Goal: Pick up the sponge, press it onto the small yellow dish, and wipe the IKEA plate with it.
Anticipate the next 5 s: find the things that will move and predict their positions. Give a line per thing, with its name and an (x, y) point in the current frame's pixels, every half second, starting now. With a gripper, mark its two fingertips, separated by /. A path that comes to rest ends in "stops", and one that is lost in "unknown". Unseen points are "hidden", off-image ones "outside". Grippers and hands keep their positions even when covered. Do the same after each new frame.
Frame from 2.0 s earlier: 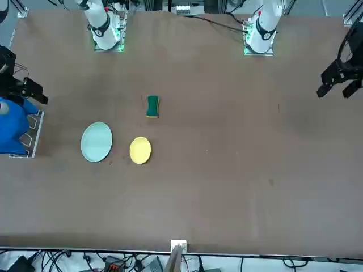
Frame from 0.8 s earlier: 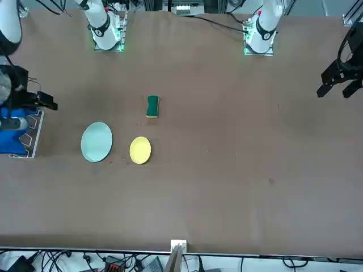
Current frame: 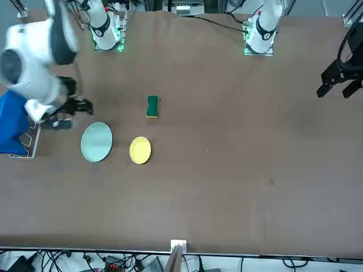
green and yellow sponge: (153, 107) (153, 107) (153, 107) (153, 107) (153, 107) (153, 107) (153, 107) (153, 108) (149, 112) (143, 119) (136, 135)
left gripper: (91, 112)/(73, 114) (126, 101)/(112, 102) (143, 101)/(130, 100) (156, 103)/(143, 102) (159, 105)/(146, 104) (159, 105)/(146, 105) (159, 106)/(147, 105) (157, 107)/(150, 106) (153, 110)/(147, 109) (147, 115)/(141, 115) (140, 130)/(133, 130)

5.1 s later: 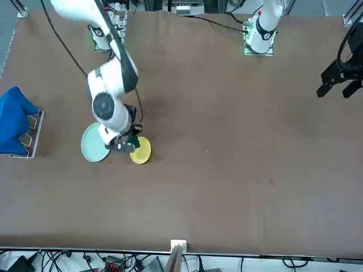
green and yellow sponge: (134, 140) (137, 149) (138, 150) (140, 152) (140, 152) (141, 152) (141, 152) (142, 152) (142, 153) (142, 154) (136, 155)
left gripper: (138, 135)/(131, 135) (141, 144)/(134, 144) (142, 146)/(136, 146) (144, 147)/(137, 147) (144, 147)/(137, 147) (145, 148)/(138, 148) (145, 148)/(138, 148) (146, 148)/(139, 148) (146, 148)/(139, 148) (146, 148)/(139, 148) (141, 147)/(134, 148)

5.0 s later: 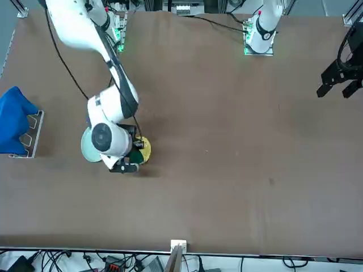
green and yellow sponge: (136, 155) (114, 157) (99, 155) (100, 146) (98, 143) (97, 142) (94, 141) (90, 141) (89, 144) (92, 151) (94, 157)
left gripper: (141, 147)/(134, 148) (118, 150)/(110, 150) (103, 149)/(96, 150) (103, 142)/(97, 142) (102, 140)/(96, 140) (100, 138)/(94, 138) (97, 137)/(91, 138) (93, 136)/(87, 137) (93, 139)/(86, 140) (95, 146)/(89, 147) (98, 152)/(91, 153)

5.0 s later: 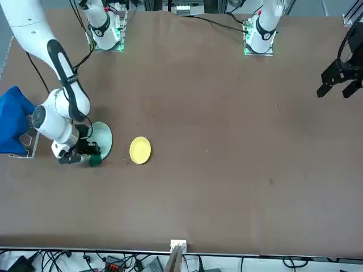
green and yellow sponge: (94, 157) (99, 152) (103, 147) (100, 144) (95, 142) (89, 139) (89, 145) (90, 153) (93, 150) (97, 148) (101, 138)
left gripper: (98, 152)/(91, 153) (103, 148)/(96, 148) (108, 143)/(101, 143) (105, 140)/(98, 140) (99, 138)/(92, 138) (94, 135)/(87, 135) (94, 141)/(87, 141) (95, 149)/(88, 149) (98, 146)/(91, 146) (102, 143)/(94, 143) (106, 133)/(99, 133)

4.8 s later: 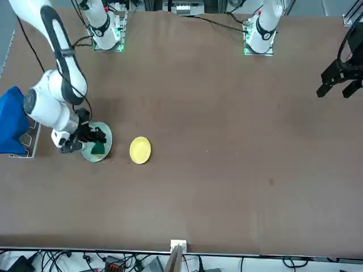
green and yellow sponge: (98, 146) (104, 130) (121, 116) (136, 111) (141, 110) (147, 109) (150, 108) stops
left gripper: (103, 141)/(96, 141) (109, 126)/(102, 126) (126, 112)/(119, 112) (140, 108)/(133, 108) (145, 107)/(139, 107) (151, 106)/(145, 106) (156, 106)/(146, 105) (156, 107)/(144, 106) (153, 109)/(139, 111) (139, 116)/(123, 119) (114, 121)/(96, 123)

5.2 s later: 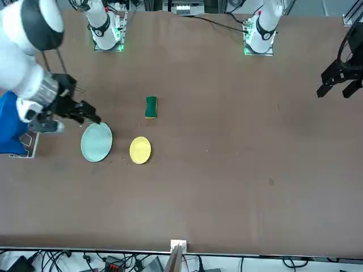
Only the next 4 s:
left gripper: (100, 121)/(81, 122) (73, 118)/(52, 117) (46, 110)/(22, 108) (52, 104)/(28, 102) (52, 103)/(28, 102) stops

